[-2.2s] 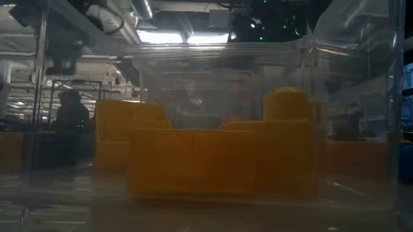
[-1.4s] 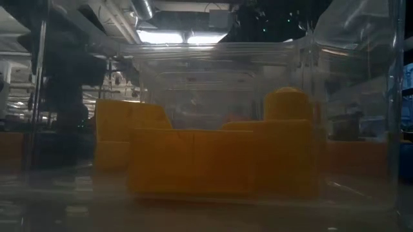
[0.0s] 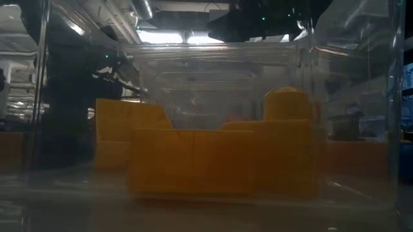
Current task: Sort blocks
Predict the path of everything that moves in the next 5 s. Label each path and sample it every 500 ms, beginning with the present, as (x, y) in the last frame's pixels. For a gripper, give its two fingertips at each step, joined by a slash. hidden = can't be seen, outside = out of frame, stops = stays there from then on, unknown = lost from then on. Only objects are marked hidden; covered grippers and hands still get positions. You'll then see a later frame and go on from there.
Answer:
red toy block: hidden hidden hidden hidden (197, 121) (208, 125) (208, 125) hidden hidden hidden hidden
robot's left gripper: (62, 145)/(65, 129) (38, 136)/(38, 130) (37, 112)/(37, 112) (6, 34)/(6, 34) (35, 37)/(35, 37) (11, 91)/(11, 91) (34, 72)/(34, 72) (130, 16)/(130, 16) (173, 54)/(173, 54) (188, 81)/(188, 79) (190, 78)/(194, 69)
robot's right gripper: (208, 21)/(210, 30) (208, 21)/(210, 30) outside/(228, 4) outside/(266, 7) (297, 27)/(293, 42) (296, 27)/(292, 41) (312, 30)/(306, 46) (315, 32)/(309, 48) (317, 43)/(315, 57) (359, 69)/(358, 76) (366, 92)/(373, 90)

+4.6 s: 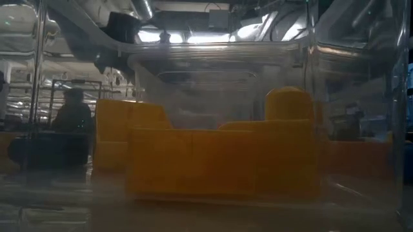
yellow toy block: hidden hidden hidden hidden hidden hidden hidden (360, 135) hidden (248, 5) (241, 56)
robot's left gripper: (189, 81)/(190, 77) (190, 78)/(194, 69) (190, 78)/(194, 69) (190, 78)/(194, 69) (190, 78)/(193, 70) (190, 78)/(193, 70) (190, 78)/(194, 70) (195, 44)/(195, 35) (191, 27)/(188, 16) (171, 45)/(171, 35) (158, 64)/(160, 55)
robot's right gripper: (362, 74)/(361, 80) (368, 93)/(376, 91) (389, 108)/(398, 101) (395, 126)/(406, 122) (397, 127)/(407, 124) (402, 143)/outside (396, 142)/(405, 141) (328, 106)/(334, 108) (269, 52)/(271, 60) outside outside

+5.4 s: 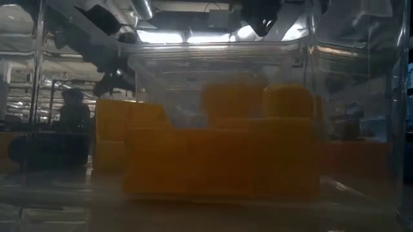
yellow toy block: (234, 106) (226, 121) (219, 132) stops
sloped yellow block: (133, 135) (126, 135) (120, 135) stops
robot's left gripper: (140, 92)/(145, 83) (110, 113)/(119, 108) (90, 122)/(100, 121) (98, 131)/(108, 129) (100, 136)/(110, 135) (97, 137)/(111, 135) (101, 135)/(113, 134) (103, 145)/(112, 145) (118, 119)/(124, 115) (127, 44)/(128, 32) outside
robot's right gripper: outside outside outside outside outside outside/(268, 0) outside/(271, 5) outside/(271, 4) (283, 5)/(277, 17) (330, 49)/(332, 52) (328, 65)/(337, 69)

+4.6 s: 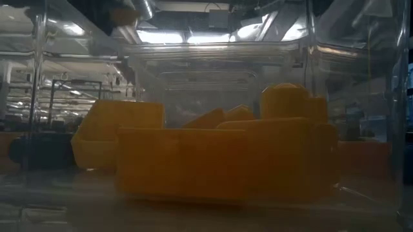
small yellow block: (124, 15) hidden hidden (84, 134) (52, 156) (46, 157) stops
rectangular yellow block: (182, 164) (182, 164) (187, 164) (197, 164) stops
blue toy block: (407, 161) (407, 161) (407, 161) (407, 161) (407, 161) (407, 161) (407, 161) (407, 161) (407, 161) (407, 159) (392, 121)
robot's left gripper: (130, 23)/(128, 10) outside outside outside outside outside outside outside outside outside outside
robot's right gripper: (329, 51)/(334, 55) (330, 68)/(338, 72) (338, 74)/(342, 78) (351, 66)/(353, 73) (404, 56)/(399, 61) outside outside outside outside outside (395, 122)/(395, 121)

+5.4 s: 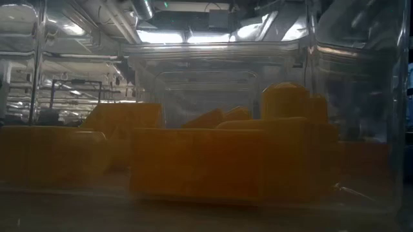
blue toy block: (378, 84) (288, 26) (234, 31) hidden hidden hidden hidden hidden hidden hidden hidden
robot's left gripper: outside outside (154, 25)/(155, 10) (141, 61)/(145, 54) (134, 96)/(135, 100) (136, 122)/(137, 128) (133, 132)/(133, 138) (131, 137)/(131, 144) (136, 138)/(136, 139) (119, 118)/(119, 118) (139, 56)/(139, 56)
robot's right gripper: (372, 89)/(372, 89) (305, 23)/(305, 23) (235, 38)/(236, 38) (212, 71)/(213, 72) (209, 71)/(212, 73) (208, 38)/(210, 39) (237, 29)/(237, 29) (240, 29)/(240, 29) (253, 36)/(252, 36) (279, 43)/(276, 42) (306, 73)/(305, 72)

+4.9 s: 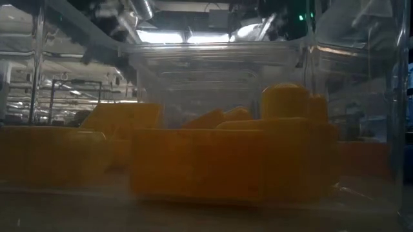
robot's left gripper: (131, 70)/(131, 70) (169, 53)/(169, 52) (177, 81)/(183, 75) stops
robot's right gripper: (301, 63)/(299, 62) (311, 102)/(310, 101) (331, 118)/(329, 119) (328, 124)/(329, 128) (326, 127)/(328, 130) (329, 132)/(331, 135) (325, 134)/(327, 137) (324, 133)/(326, 135) (321, 130)/(322, 131) (323, 133)/(325, 136) (325, 135)/(326, 140)

